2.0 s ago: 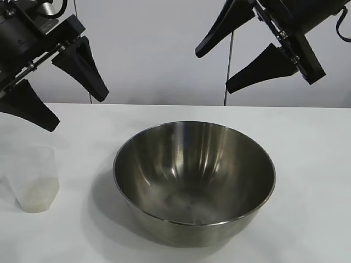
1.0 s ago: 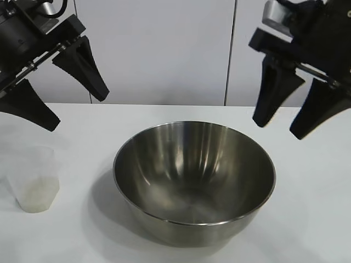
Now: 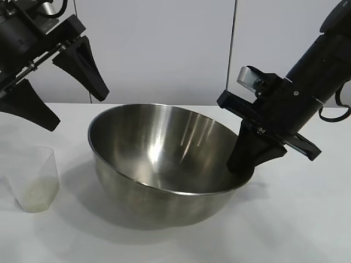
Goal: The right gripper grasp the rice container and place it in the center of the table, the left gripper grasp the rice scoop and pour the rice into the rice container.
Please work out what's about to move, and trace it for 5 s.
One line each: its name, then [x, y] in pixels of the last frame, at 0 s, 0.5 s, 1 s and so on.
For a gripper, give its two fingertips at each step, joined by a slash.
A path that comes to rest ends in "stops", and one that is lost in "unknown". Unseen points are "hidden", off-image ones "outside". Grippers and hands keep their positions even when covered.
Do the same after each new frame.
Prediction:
stainless steel bowl: [170, 164] [152, 172] [133, 179] [125, 184] stops
left gripper: [103, 99]/[54, 128] [103, 98]/[55, 127] [104, 97]/[55, 126] [104, 97]/[55, 126] [104, 97]/[55, 126] [104, 97]/[55, 126] [104, 97]/[55, 126] [104, 97]/[55, 126] [104, 97]/[55, 126] [104, 97]/[55, 126] [106, 91]/[59, 118]
right gripper: [232, 168]/[241, 170] [217, 175]/[226, 176] [202, 182]/[210, 182] [187, 181]/[212, 187] [220, 130]/[257, 137] outside outside outside outside outside outside

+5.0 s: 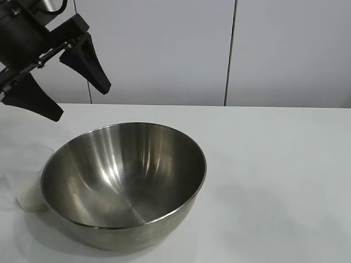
clear plastic rice scoop: [32, 179] [32, 179] [32, 179] [32, 179] [32, 179] [32, 179] [32, 179] [30, 179] [25, 180] [20, 148] [41, 89]
left gripper: [106, 91]/[59, 118] [91, 43]/[44, 55] outside outside outside outside outside outside [2, 159]/[7, 172] outside [17, 47]/[29, 58]

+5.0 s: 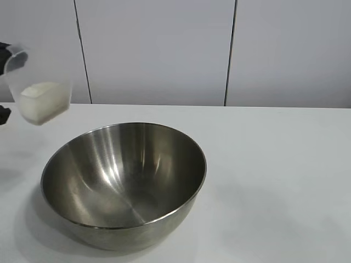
clear plastic rice scoop: [39, 88] [70, 101] [82, 84] [89, 66] [80, 44] [29, 81] [4, 114] [6, 151] [11, 172] stops
left gripper: [12, 46]/[26, 57] [77, 61]/[68, 70] [101, 42]/[93, 51] [110, 23]/[104, 31] [80, 4]/[76, 9] [2, 51]/[4, 59] outside outside outside outside outside

